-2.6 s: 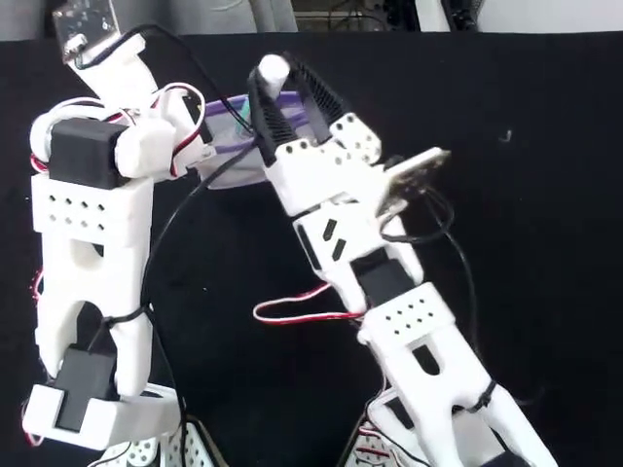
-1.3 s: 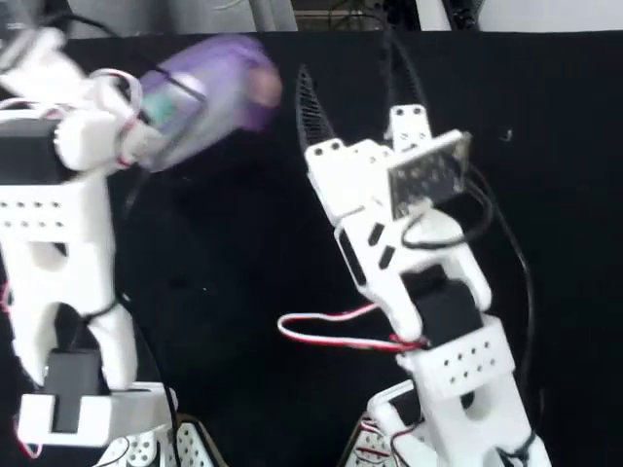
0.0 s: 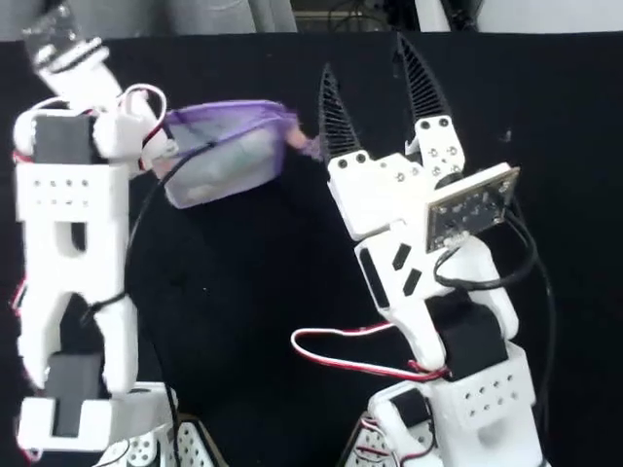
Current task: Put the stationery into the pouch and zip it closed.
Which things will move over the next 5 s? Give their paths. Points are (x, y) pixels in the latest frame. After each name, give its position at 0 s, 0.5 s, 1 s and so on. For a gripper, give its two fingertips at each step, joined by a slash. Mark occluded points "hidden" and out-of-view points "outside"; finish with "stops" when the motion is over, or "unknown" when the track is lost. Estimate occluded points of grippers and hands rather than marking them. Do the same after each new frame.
purple mesh zipper pouch: (224, 152) (193, 146) (201, 138) (202, 141) (199, 147) (205, 155) (219, 168) (224, 160) (216, 257) (224, 298) (224, 302)
green and white glue stick: (239, 154) (206, 148) (189, 144) (183, 148) (180, 154) (192, 163) (223, 181) (229, 172) (233, 236) (220, 303) (217, 315)
left gripper: (167, 144)/(173, 148) (139, 140)/(145, 144) (131, 126)/(139, 126) (129, 128)/(137, 130) (125, 129)/(133, 131) (125, 127)/(146, 117) (122, 123)/(175, 83) (112, 125)/(176, 74) (123, 162)/(186, 123) (119, 190)/(186, 151) (64, 198)/(127, 146)
right gripper: (327, 63)/(399, 33) (300, 106)/(357, 78) (279, 155)/(325, 122) (264, 162)/(309, 126) (269, 157)/(293, 137) (275, 157)/(294, 141) (285, 154)/(301, 139) (278, 123)/(293, 109) (242, 101)/(259, 90) (254, 129)/(271, 119) (256, 187)/(272, 180)

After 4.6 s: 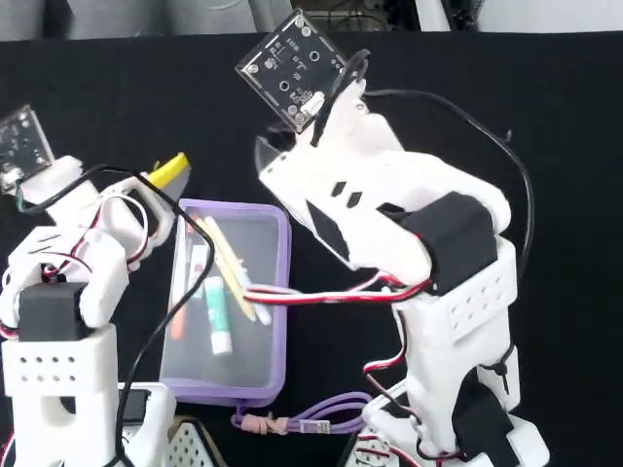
left gripper: (117, 195)/(185, 155) (51, 199)/(112, 144) outside outside outside outside outside outside outside outside outside
right gripper: (259, 137)/(276, 127) (255, 199)/(271, 193) (237, 261)/(252, 248) (220, 323)/(233, 303) (208, 357)/(222, 332) (209, 343)/(225, 320) (215, 330)/(233, 307) (201, 380)/(214, 358) (208, 356)/(222, 336) (215, 315)/(229, 298) (220, 247)/(236, 237)

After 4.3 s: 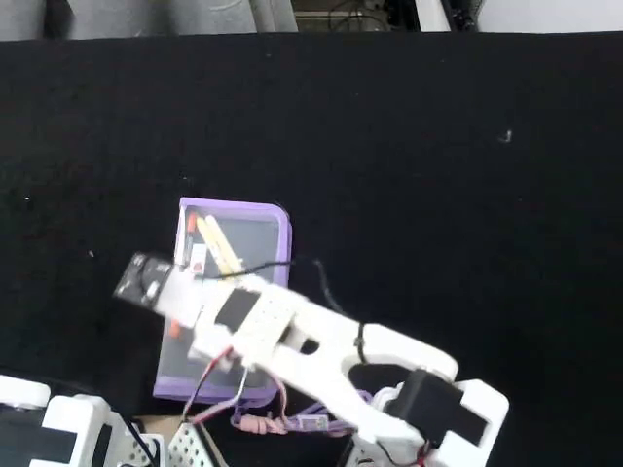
purple mesh zipper pouch: (224, 302) (225, 299) (227, 296) (233, 290) (233, 290) (233, 290) (233, 290) (233, 290) (233, 290) (225, 267) (216, 238)
green and white glue stick: hidden hidden (218, 306) (224, 300) (224, 300) (224, 300) (224, 300) (224, 300) (224, 300) (221, 277) (217, 248)
right gripper: (212, 342)/(227, 323) (218, 274)/(233, 261) (224, 206)/(239, 199) (246, 175)/(261, 170) (237, 199)/(253, 191) (231, 297)/(245, 280) (224, 379)/(237, 357) (216, 401)/(228, 381) (223, 404)/(233, 388) (240, 363)/(252, 350) (260, 311)/(275, 300)

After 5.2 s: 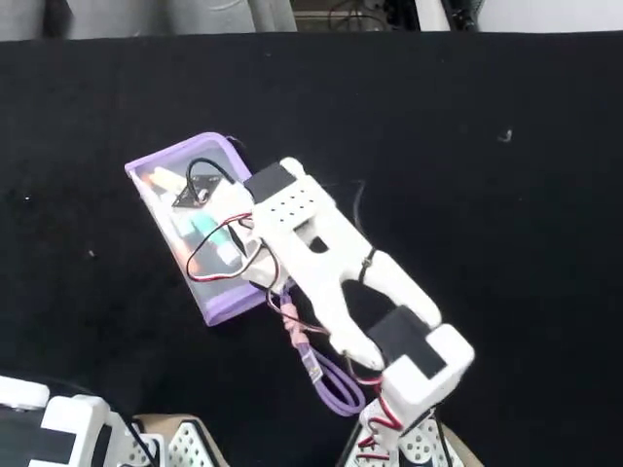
purple mesh zipper pouch: (212, 227) (212, 227) (212, 227) (213, 220) (215, 213) (213, 197) (208, 175) (193, 166) (202, 168) (218, 170) (234, 173)
green and white glue stick: (215, 236) (214, 235) (212, 233) (218, 233) (224, 233) (218, 219) (204, 194) (213, 183) (221, 186) (228, 193) (235, 199)
left gripper: outside outside outside outside outside outside (78, 180)/(117, 163) (148, 198)/(188, 188) (150, 213)/(194, 198) (131, 225)/(179, 201) (112, 238)/(165, 205)
right gripper: (268, 290)/(284, 280) (272, 296)/(285, 288) (275, 303)/(285, 297) (282, 279)/(291, 274) (288, 256)/(297, 251) (284, 226)/(294, 220) (274, 192)/(285, 185) (265, 179)/(277, 170) (273, 178)/(285, 169) (285, 180)/(297, 171) (297, 181)/(310, 172)

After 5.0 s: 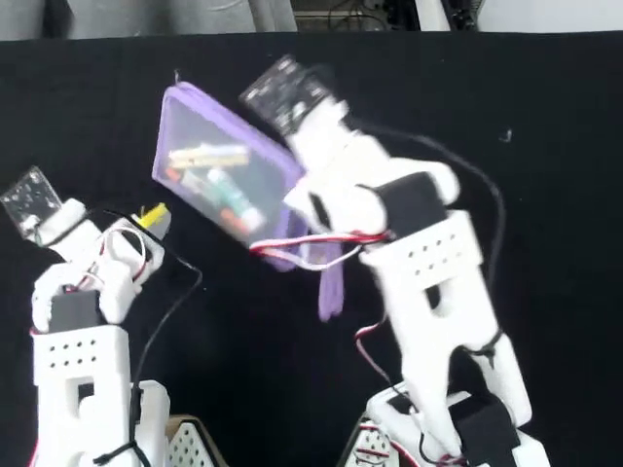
purple mesh zipper pouch: (234, 173) (298, 182) (362, 191) (346, 211) (309, 234) (284, 250) (297, 238) (298, 236) (301, 239) (305, 242) (306, 245)
green and white glue stick: (235, 199) hidden hidden hidden hidden hidden hidden hidden hidden (335, 248) (336, 250)
left gripper: (112, 238)/(165, 205) (114, 241)/(167, 208) (116, 243)/(169, 211) (114, 242)/(167, 210) (111, 240)/(163, 207) (118, 235)/(172, 207) (158, 228)/(216, 221) (173, 253)/(227, 251) (211, 246)/(251, 254) (249, 238)/(275, 256) (258, 238)/(271, 250)
right gripper: (297, 181)/(310, 172) (314, 141)/(327, 130) (331, 100)/(345, 88) (316, 134)/(330, 121) (293, 187)/(307, 173) (284, 227)/(298, 214) (322, 222)/(336, 207) (338, 218)/(352, 205) (340, 225)/(353, 212) (342, 232)/(355, 219) (343, 237)/(355, 224)

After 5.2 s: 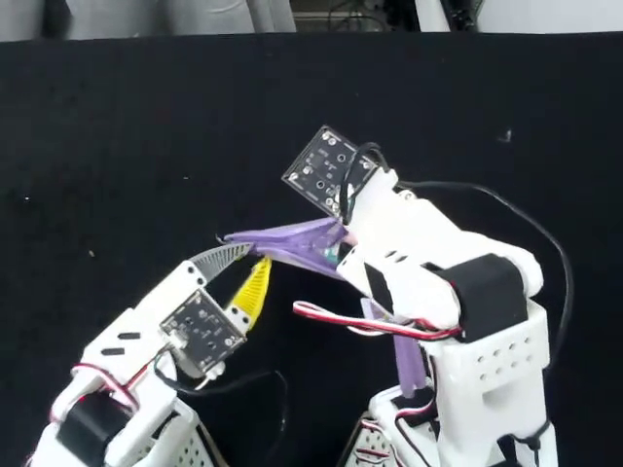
purple mesh zipper pouch: (306, 250) (308, 263) (310, 270) (310, 268) (310, 265) (316, 259) (327, 248) (333, 243) stops
left gripper: (254, 244)/(269, 257) (250, 242)/(285, 276) (261, 246)/(301, 287) (283, 257)/(307, 286) (288, 265)/(299, 285) (287, 269)/(294, 285) (285, 268)/(291, 283) (281, 267)/(289, 280) (279, 266)/(287, 280) stops
right gripper: (340, 242)/(351, 230) (342, 254)/(353, 242) (344, 261)/(355, 250) (345, 260)/(356, 248) (346, 257)/(356, 246) (363, 247)/(374, 234) (411, 227)/(422, 212) (457, 215)/(468, 199) (466, 220)/(484, 201) (440, 237)/(475, 210) (413, 254)/(466, 219)

